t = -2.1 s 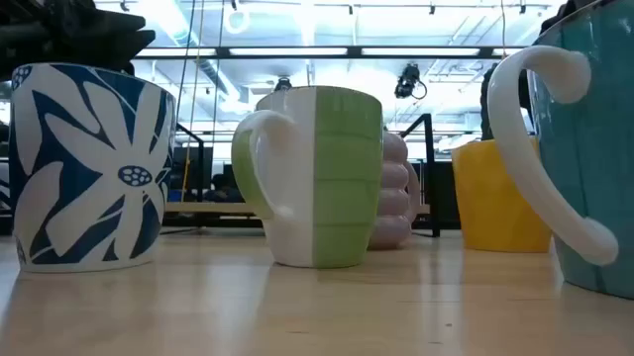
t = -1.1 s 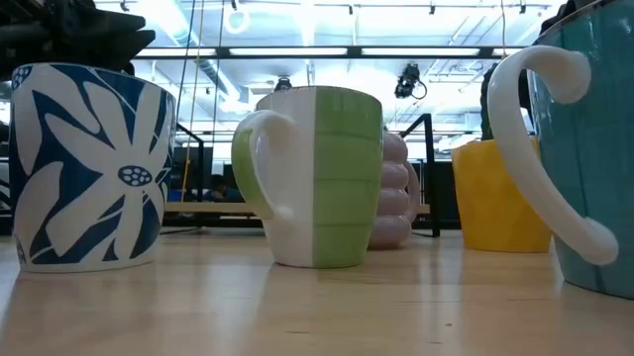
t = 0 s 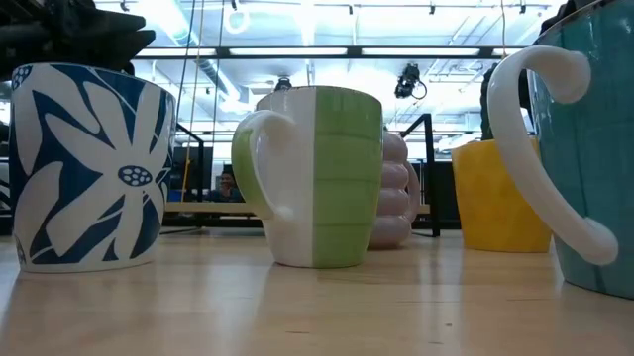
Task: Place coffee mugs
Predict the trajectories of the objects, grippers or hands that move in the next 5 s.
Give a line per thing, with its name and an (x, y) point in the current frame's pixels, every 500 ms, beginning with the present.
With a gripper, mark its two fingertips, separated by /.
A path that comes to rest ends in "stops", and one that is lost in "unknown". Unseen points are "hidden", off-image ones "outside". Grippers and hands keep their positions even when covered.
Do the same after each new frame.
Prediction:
pink ribbed mug: (369, 190) (369, 190) (369, 190) (369, 190) (369, 190) (369, 190) (369, 190) (369, 190) (369, 190) (370, 189) (361, 169)
robot's left gripper: (152, 33)/(142, 21) (152, 33)/(142, 20) (158, 32)/(150, 17) (157, 31)/(149, 17) outside (146, 17)/(134, 4) (155, 21)/(146, 10) (158, 27)/(150, 16) stops
robot's right gripper: (482, 80)/(479, 94) (482, 80)/(479, 94) (481, 57)/(478, 72) (485, 28)/(479, 47) (457, 6)/(451, 26) (372, 39)/(374, 52) (334, 58)/(337, 68) (337, 83)/(348, 100) (335, 137)/(351, 147) (351, 159)/(359, 163) (371, 153)/(370, 155)

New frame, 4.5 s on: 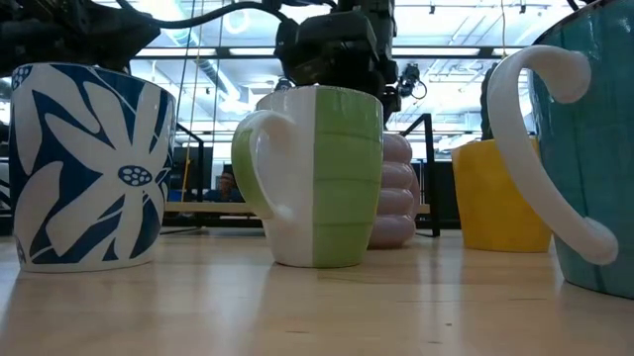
pink ribbed mug: (371, 189) (361, 167) (351, 145) (347, 137) (350, 145) (355, 159) (360, 170) (369, 176) stops
robot's right gripper: (352, 159)/(359, 163) (371, 153)/(371, 155) (384, 131)/(381, 133) (374, 110)/(368, 111) (371, 130)/(367, 130) (369, 147)/(366, 147) (373, 153)/(370, 154) (381, 159)/(378, 160) (382, 159)/(378, 161) (380, 158)/(373, 160) (377, 146)/(370, 147)

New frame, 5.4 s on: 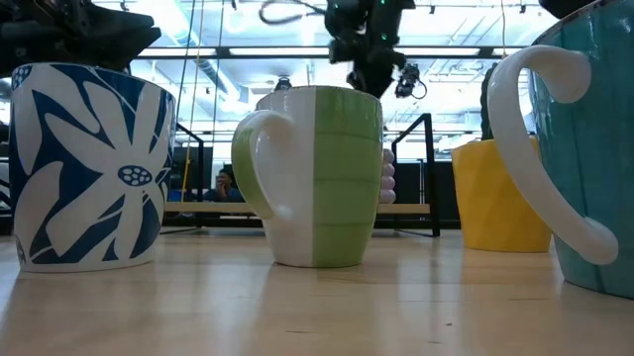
yellow mug: (503, 196) (503, 196) (503, 196) (503, 196) (483, 195) (417, 156) (367, 142) (355, 148) hidden hidden hidden
robot's left gripper: (158, 30)/(151, 20) (159, 31)/(152, 21) (159, 32)/(152, 22) (159, 33)/(152, 22) (159, 33)/(152, 23) (160, 34)/(153, 24) (160, 35)/(153, 25) (161, 35)/(154, 25) (164, 39)/(159, 30) stops
robot's right gripper: (360, 115)/(356, 117) (323, 71)/(325, 80) (410, 93)/(419, 102) (474, 135)/(483, 137) (475, 167)/(479, 168) (427, 130)/(424, 131) (366, 113)/(365, 114) (356, 127)/(356, 128) (317, 103)/(318, 103) (318, 132)/(318, 133) (320, 152)/(320, 152)

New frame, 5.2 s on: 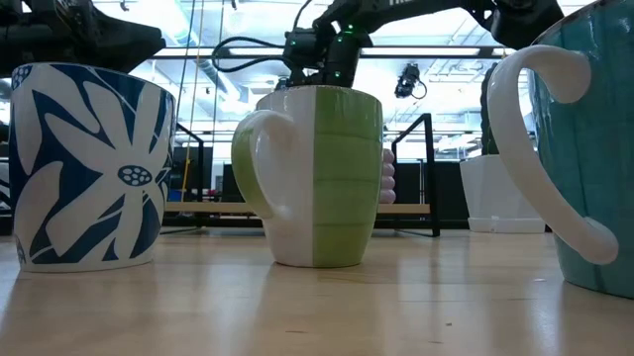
robot's left gripper: (164, 41)/(159, 32) (164, 41)/(159, 32) (164, 41)/(159, 32) (164, 41)/(159, 32) (164, 41)/(159, 32) (174, 56)/(172, 47) (219, 81)/(222, 77) (254, 126)/(257, 123) (270, 160)/(273, 159) (280, 174)/(283, 173) (273, 176)/(276, 176)
robot's right gripper: (321, 154)/(322, 154) (326, 155)/(326, 155) (320, 154)/(321, 154) (319, 153)/(320, 154) (317, 152)/(317, 153) (317, 143)/(317, 144) (336, 111)/(337, 113) (341, 92)/(342, 96) (342, 95)/(343, 98) stops

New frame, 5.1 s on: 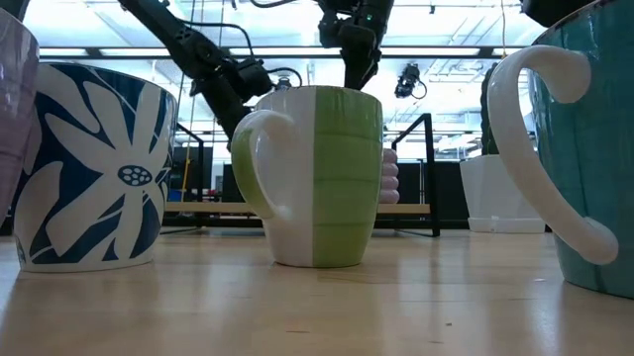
robot's left gripper: (269, 175)/(272, 176) (250, 128)/(252, 128) (229, 85)/(230, 84) (225, 35)/(226, 32) outside outside stops
robot's right gripper: (346, 97)/(347, 100) (325, 88)/(325, 91) (320, 104)/(321, 106) (308, 99)/(309, 101) (316, 146)/(316, 144) (320, 160)/(319, 159) (315, 158)/(315, 157) (314, 156)/(315, 157) (315, 150)/(317, 151) (319, 152)/(321, 152) (318, 152)/(322, 152)

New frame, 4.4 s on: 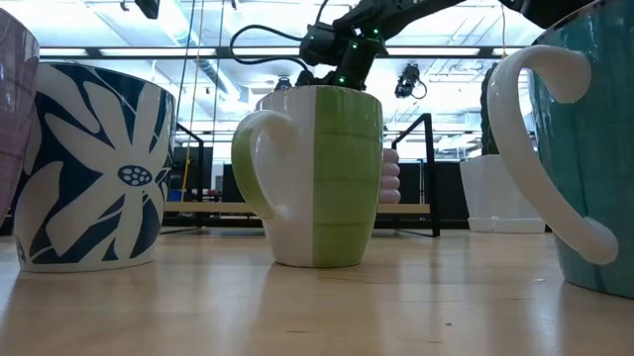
blue and white floral mug: (91, 167) (91, 167) (91, 167) (91, 167) (91, 167) (91, 167) (91, 167) (91, 167) (91, 168) (90, 170) (106, 151)
robot's left gripper: outside outside outside outside outside (194, 37)/(190, 30) (122, 19)/(110, 7) (40, 20)/outside (51, 75)/outside (46, 119)/outside (38, 120)/(27, 119)
robot's right gripper: (319, 152)/(320, 152) (319, 152)/(321, 152) (315, 151)/(320, 151) (313, 149)/(318, 150) (301, 117)/(304, 119) (292, 103)/(292, 105) (319, 112)/(319, 113) (344, 97)/(345, 100) (341, 94)/(343, 98) stops

